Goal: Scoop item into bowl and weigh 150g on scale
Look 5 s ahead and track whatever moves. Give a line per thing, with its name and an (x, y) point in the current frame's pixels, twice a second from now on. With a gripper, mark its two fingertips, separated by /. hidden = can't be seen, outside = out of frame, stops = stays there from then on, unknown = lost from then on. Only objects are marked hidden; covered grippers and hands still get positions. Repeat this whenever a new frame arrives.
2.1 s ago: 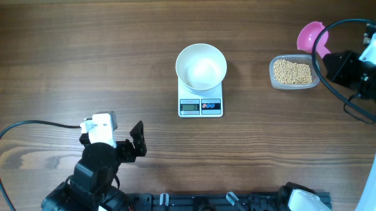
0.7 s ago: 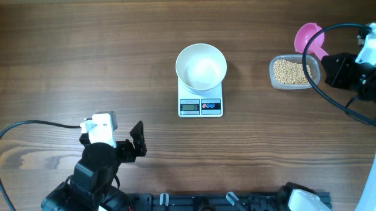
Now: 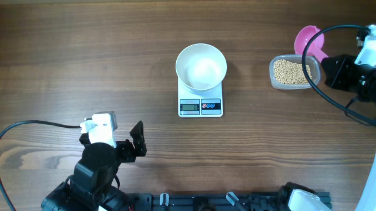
pink plastic scoop: (310, 42) (312, 48) (314, 51) (317, 53) (311, 56) (307, 59) (303, 63) (302, 67) (300, 70) (298, 70) (295, 70)
robot's left gripper: (107, 124)/(141, 123) (108, 119)/(142, 117) (116, 108)/(149, 109) (118, 102)/(151, 103) (102, 83)/(136, 77) (92, 84)/(124, 74) stops
robot's right gripper: (324, 62)/(324, 62) (325, 67)/(325, 67) (329, 65)/(329, 65) (327, 64)/(328, 64) (319, 65)/(319, 65) (316, 64)/(316, 64) (314, 66)/(314, 66) (311, 70)/(312, 70) (307, 76)/(307, 76) (299, 75)/(300, 75) (298, 77)/(298, 77)

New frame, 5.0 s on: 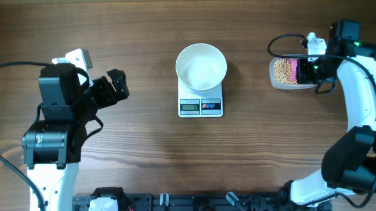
pink plastic scoop: (295, 70) (297, 70) (295, 70) (294, 70) (294, 70) (291, 72) (297, 72) (302, 72) (304, 68) (305, 62) (271, 56)
robot's right gripper: (298, 77)/(298, 77) (302, 77)/(302, 77) (298, 81)/(298, 81) (296, 80)/(296, 80) (303, 80)/(303, 80) (296, 84)/(296, 84) (302, 84)/(302, 84) (312, 87)/(312, 87) (319, 84)/(319, 84) (317, 80)/(317, 80) (286, 74)/(286, 75)

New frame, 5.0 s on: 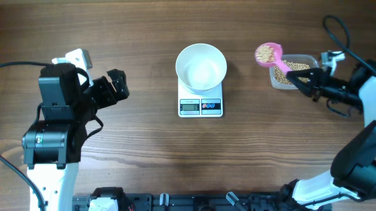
pink plastic scoop: (271, 56) (236, 53) (209, 50) (208, 57) (208, 67) (210, 62) (204, 63) hidden hidden (235, 32) (291, 42)
robot's right gripper: (286, 74)/(286, 75) (247, 71)/(247, 71) (223, 66)/(223, 66) (223, 66)/(223, 66) (219, 70)/(219, 70) (221, 65)/(221, 65) (213, 69)/(213, 68) (210, 64)/(210, 64) (202, 64)/(202, 64) (255, 37)/(256, 37) (308, 56)/(308, 56)

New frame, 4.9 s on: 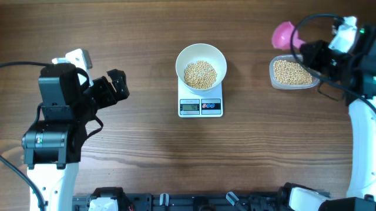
pink plastic scoop: (287, 37) (307, 62) (299, 69) (298, 69) (299, 69) (295, 69) (288, 68) (287, 70) (290, 71) (294, 69) (298, 66)
robot's right gripper: (303, 49)/(303, 49) (318, 68)/(318, 68) (309, 72)/(309, 72) (307, 74)/(307, 74) (308, 73)/(308, 73) (297, 74)/(297, 73) (290, 73)/(291, 73) (287, 77)/(287, 77) (297, 77)/(297, 77) (309, 77)/(309, 77) (318, 79)/(318, 79)

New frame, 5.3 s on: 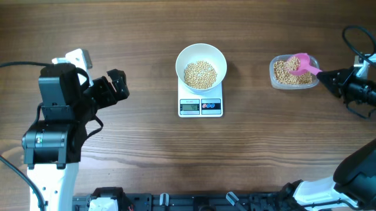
pink plastic scoop: (301, 64) (270, 58) (236, 57) (206, 60) (204, 54) (208, 49) (219, 47) (239, 43) (263, 35) (274, 29) (278, 26)
robot's right gripper: (318, 74)/(318, 75) (310, 66)/(310, 66) (253, 63)/(253, 63) (220, 66)/(220, 66) (214, 64)/(214, 64) (221, 60)/(221, 60) (210, 64)/(210, 64) (247, 47)/(247, 47) (289, 43)/(289, 43) (290, 42)/(290, 42) (294, 32)/(294, 32)

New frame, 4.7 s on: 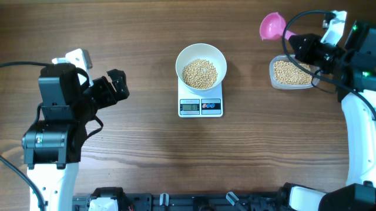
pink plastic scoop: (274, 28) (281, 25) (289, 31) (299, 48) (302, 56) (304, 64) (303, 67) (299, 66) (295, 68) (292, 70) (291, 72)
robot's right gripper: (291, 38)/(291, 38) (294, 32)/(294, 32) (303, 38)/(303, 38) (309, 57)/(309, 57) (313, 68)/(313, 68) (314, 70)/(315, 70) (312, 74)/(312, 74) (296, 76)/(296, 76) (290, 78)/(290, 78) (295, 79)/(295, 79) (293, 80)/(293, 80)

